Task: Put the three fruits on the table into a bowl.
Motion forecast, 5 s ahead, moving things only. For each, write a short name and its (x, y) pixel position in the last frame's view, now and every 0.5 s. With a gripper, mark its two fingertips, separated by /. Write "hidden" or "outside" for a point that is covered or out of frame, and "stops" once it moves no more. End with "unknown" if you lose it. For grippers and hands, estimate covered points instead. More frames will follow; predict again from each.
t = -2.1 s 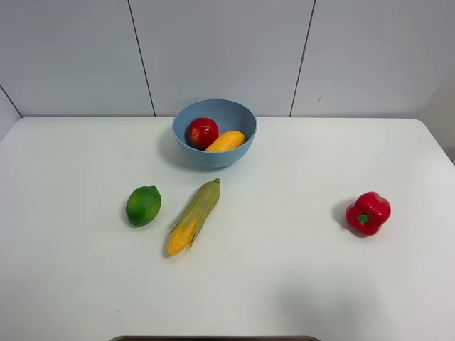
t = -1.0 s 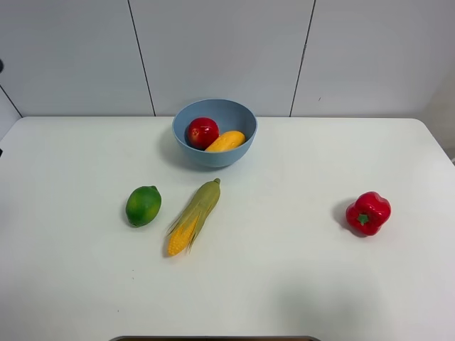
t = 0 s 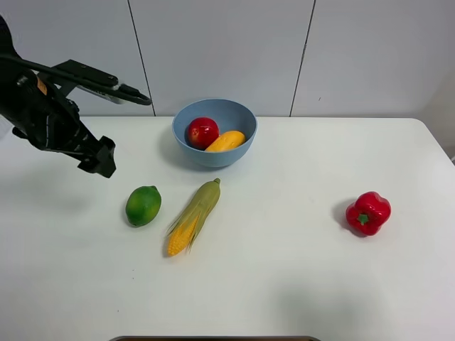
green lime: (144, 206) (144, 206) (144, 206) (144, 206) (144, 206) (144, 206) (143, 206) (139, 206) (139, 206) (133, 181) (134, 112)
black robot gripper: (109, 175)/(85, 169) (127, 186)/(96, 176) (144, 196)/(106, 183) (156, 206)/(113, 189) (160, 214)/(116, 195) (162, 218)/(119, 198) (162, 218)/(120, 199) (156, 216)/(123, 201) (156, 216)/(123, 201) (152, 189)/(118, 176) (156, 118)/(123, 109)

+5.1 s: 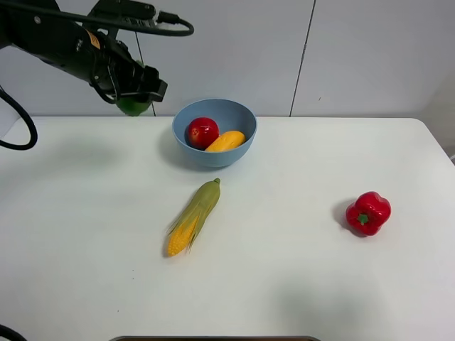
green lime: (135, 93) (163, 75) (181, 82) (195, 101) (207, 119) (208, 120) (204, 130) (198, 142) stops
black robot gripper: (158, 99)/(124, 92) (183, 84)/(151, 76) (200, 90)/(169, 82) (212, 108)/(182, 99) (223, 124)/(195, 116) (223, 125)/(196, 116) (224, 128)/(194, 115) (213, 114)/(178, 100) (181, 78)/(149, 68) (149, 41)/(120, 35) (129, 18)/(103, 16)

